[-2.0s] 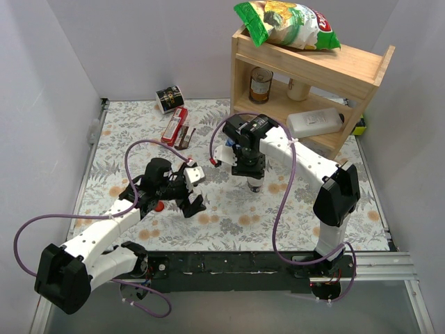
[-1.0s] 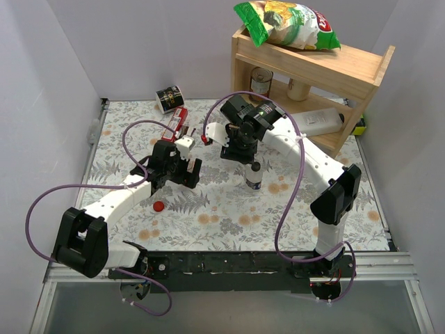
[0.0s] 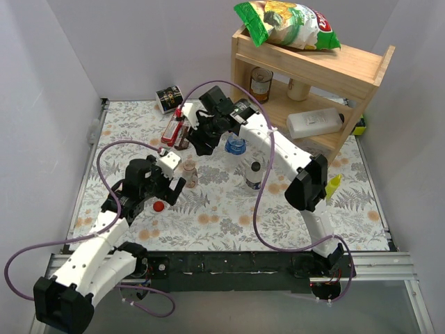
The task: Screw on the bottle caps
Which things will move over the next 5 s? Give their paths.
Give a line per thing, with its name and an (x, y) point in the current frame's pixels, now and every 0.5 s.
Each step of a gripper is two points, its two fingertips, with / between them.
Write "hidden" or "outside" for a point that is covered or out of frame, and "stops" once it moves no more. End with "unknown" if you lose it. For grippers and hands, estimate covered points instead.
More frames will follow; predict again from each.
small clear pinkish bottle: (190, 175) (190, 175) (190, 175) (189, 175) (188, 176) (189, 177) (189, 177) (165, 143) (135, 103) (131, 106) (134, 112)
robot's left gripper: (161, 174)/(182, 189) (153, 182)/(175, 196) (161, 180)/(180, 196) (177, 179)/(192, 196) (189, 182)/(199, 200) (188, 183)/(197, 198) (190, 185)/(197, 197) (176, 166)/(188, 175) (131, 104)/(150, 105) (135, 117)/(153, 119) (139, 124)/(157, 126)
robot's right gripper: (198, 154)/(202, 143) (188, 160)/(192, 150) (190, 159)/(191, 158) (187, 163)/(187, 163) (190, 161)/(190, 161) (190, 163)/(190, 163) (191, 165)/(191, 162) (214, 133)/(215, 123) (182, 202)/(179, 184) (165, 204)/(164, 187) (162, 211)/(161, 193)

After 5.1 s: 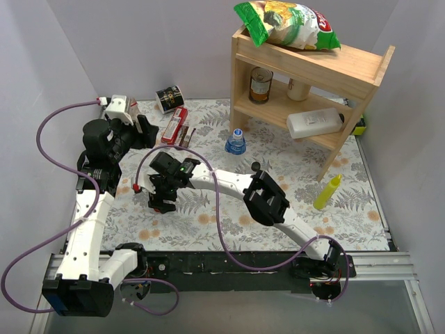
red bottle cap: (159, 206) (159, 206) hidden hidden (222, 145) (215, 152) (201, 168) (196, 173) stops
small clear pinkish bottle: (134, 113) (137, 117) (138, 119) (140, 119) (159, 120) (180, 141) (188, 180) (190, 191) stops
robot's left gripper: (140, 124)/(157, 126) (142, 129)/(159, 131) (143, 131)/(160, 133) (145, 133)/(161, 134) (161, 115)/(174, 122) (190, 175)/(195, 191) (195, 188)/(197, 207) (195, 187)/(198, 206) stops
robot's right gripper: (162, 211)/(160, 194) (161, 210)/(160, 196) (159, 213)/(158, 199) (158, 211)/(157, 202) (191, 184)/(190, 174) (225, 168)/(224, 156) (201, 176)/(199, 164) (198, 180)/(195, 168) stops

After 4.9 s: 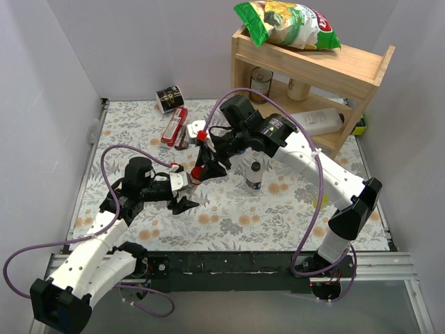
red bottle cap: (197, 173) (197, 173) (196, 173) (195, 172) (193, 175) (194, 171) (192, 168) (190, 164) (193, 168) (198, 175) (200, 179)
small clear pinkish bottle: (191, 189) (190, 189) (189, 189) (188, 188) (186, 187) (186, 184) (185, 182) (184, 179) (187, 181) (190, 186) (189, 188)
robot's left gripper: (196, 185)/(200, 203) (196, 183)/(199, 201) (194, 180)/(198, 198) (195, 178)/(198, 197) (195, 178)/(199, 196) (194, 175)/(199, 193) (192, 176)/(199, 191) (190, 177)/(197, 191) (193, 179)/(199, 194) (196, 187)/(199, 203) (197, 187)/(198, 204)
robot's right gripper: (198, 179)/(195, 168) (197, 180)/(192, 168) (197, 178)/(193, 166) (196, 178)/(192, 165) (194, 181)/(189, 169) (193, 177)/(190, 165) (192, 169)/(195, 159) (190, 168)/(194, 158) (195, 173)/(198, 150) (210, 179)/(203, 157) (209, 186)/(199, 165)

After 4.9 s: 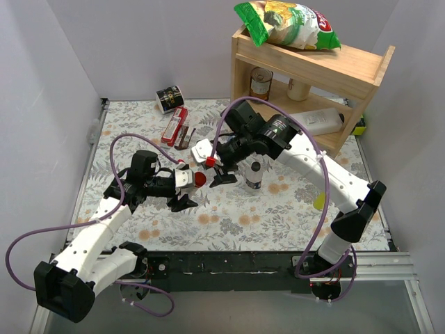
red bottle cap: (200, 179) (200, 179) (198, 176) (192, 161) (202, 171) (204, 174) (204, 175) hidden (199, 160) (204, 168) (204, 170)
small clear pinkish bottle: (189, 188) (189, 188) (189, 186) (184, 174) (191, 182) (194, 185) (194, 184) (193, 177) (191, 173) (195, 180) (196, 182)
robot's left gripper: (197, 187)/(198, 204) (197, 186)/(199, 203) (196, 184)/(198, 201) (187, 171)/(195, 185) (199, 181)/(201, 197) (201, 186)/(202, 202) (202, 186)/(202, 202) (195, 179)/(200, 194) (190, 169)/(198, 183) (203, 184)/(206, 198) (204, 185)/(206, 200)
robot's right gripper: (209, 185)/(199, 164) (205, 187)/(196, 170) (199, 182)/(195, 171) (193, 173)/(197, 156) (219, 179)/(214, 154) (210, 183)/(200, 161) (205, 181)/(198, 167) (197, 173)/(196, 164) (204, 166)/(207, 152) (207, 173)/(202, 149) (203, 174)/(199, 163)

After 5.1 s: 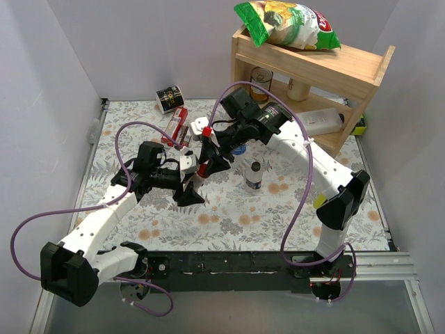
red bottle cap: (204, 170) (203, 164) (205, 165) (207, 172) (207, 173) (205, 170) (200, 165) (198, 164) (196, 161) (200, 157) (206, 161)
small clear pinkish bottle: (196, 182) (195, 175) (196, 176) (197, 182) (197, 183) (196, 181) (194, 178) (193, 177) (192, 174) (193, 172) (201, 176)
robot's left gripper: (203, 185)/(205, 200) (197, 178)/(203, 192) (196, 175)/(201, 189) (203, 183)/(205, 199) (204, 184)/(205, 199) (204, 183)/(206, 198) (198, 177)/(204, 191) (198, 178)/(205, 191) (199, 175)/(206, 187) (193, 167)/(206, 187) (173, 183)/(188, 204)
robot's right gripper: (203, 174)/(199, 164) (199, 165)/(200, 159) (217, 151)/(216, 136) (215, 176)/(205, 155) (212, 180)/(203, 164) (206, 174)/(202, 164) (199, 167)/(198, 159) (196, 166)/(196, 158) (195, 172)/(195, 164) (198, 171)/(198, 164) (209, 163)/(209, 154)

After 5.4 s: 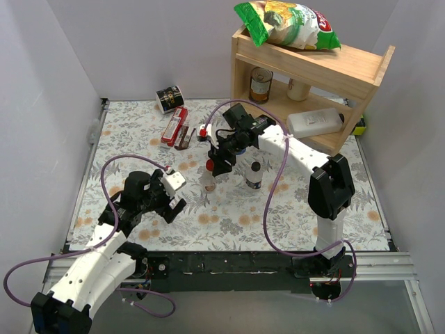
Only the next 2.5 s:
robot's left gripper: (167, 188)/(183, 208) (166, 188)/(182, 208) (166, 188)/(182, 208) (157, 182)/(178, 197) (147, 158)/(172, 164) (137, 135)/(166, 135)
robot's right gripper: (213, 174)/(213, 165) (214, 179)/(214, 170) (214, 184)/(214, 166) (217, 160)/(225, 137) (232, 145)/(251, 127) (271, 141)/(293, 121)

